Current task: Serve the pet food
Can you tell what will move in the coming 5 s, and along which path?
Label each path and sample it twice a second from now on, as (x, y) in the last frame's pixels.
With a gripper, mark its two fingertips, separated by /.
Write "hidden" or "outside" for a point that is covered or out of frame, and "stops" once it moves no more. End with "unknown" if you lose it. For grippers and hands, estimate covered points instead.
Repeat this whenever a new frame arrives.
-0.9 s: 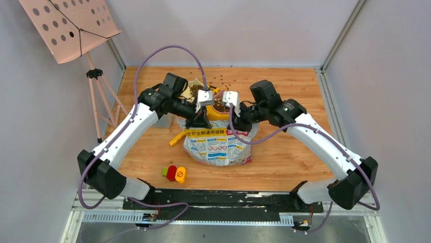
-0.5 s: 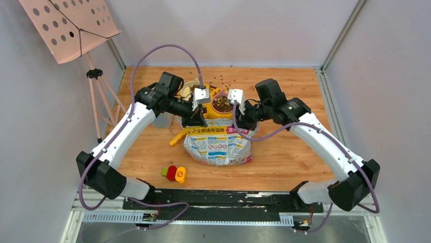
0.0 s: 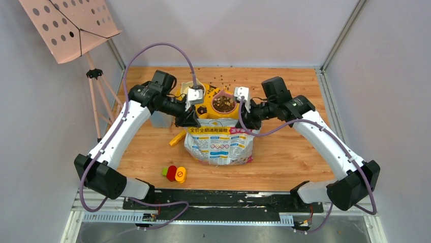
robot's left gripper: (200, 124)/(200, 126) (195, 124)/(195, 126) (191, 126)/(192, 128) (201, 121)/(201, 124) (206, 121)/(207, 125) (214, 122)/(214, 124) (213, 125)/(213, 125) (213, 125)/(213, 125) (208, 127)/(208, 127) (209, 126)/(209, 126) (201, 130)/(201, 130)
robot's right gripper: (237, 126)/(237, 125) (244, 124)/(244, 123) (245, 128)/(248, 119) (221, 125)/(223, 115) (218, 120)/(219, 118) (217, 125)/(218, 119) (217, 124)/(217, 123) (225, 126)/(225, 124) (236, 130)/(237, 125) (244, 127)/(245, 126) (247, 128)/(247, 127)

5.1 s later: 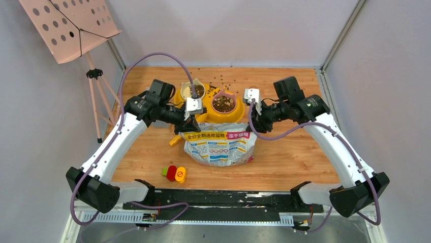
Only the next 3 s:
robot's left gripper: (200, 130)/(200, 130) (200, 129)/(200, 129) (192, 122)/(193, 123) (185, 128)/(185, 128) (182, 127)/(182, 127) (172, 109)/(179, 123) (148, 77)/(168, 86)
robot's right gripper: (246, 130)/(247, 126) (221, 132)/(221, 122) (218, 126)/(218, 125) (223, 128)/(223, 124) (253, 120)/(253, 118) (278, 100)/(289, 93) (302, 67)/(322, 70)

